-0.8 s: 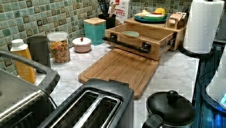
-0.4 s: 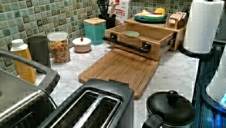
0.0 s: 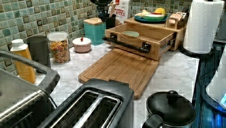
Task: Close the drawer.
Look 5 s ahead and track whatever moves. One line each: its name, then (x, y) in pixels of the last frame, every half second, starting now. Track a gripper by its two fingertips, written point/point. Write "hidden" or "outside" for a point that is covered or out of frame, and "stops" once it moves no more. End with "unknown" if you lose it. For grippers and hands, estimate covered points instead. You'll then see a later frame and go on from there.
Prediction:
wooden drawer with black handle: (140, 41) (140, 41) (140, 41) (140, 41) (140, 41) (142, 40) (146, 37) (150, 35) (153, 34) stops
light green bowl: (130, 36) (130, 36) (130, 36) (130, 36) (130, 36) (133, 35) (137, 33) hidden hidden hidden hidden
black robot gripper: (103, 22)/(105, 22) (102, 31)/(104, 31) (106, 43)/(108, 43) (111, 50)/(114, 51) (114, 48)/(116, 49) (118, 45)/(120, 45) (125, 41)/(127, 42) (132, 38)/(135, 38) (137, 36)/(139, 36) stops

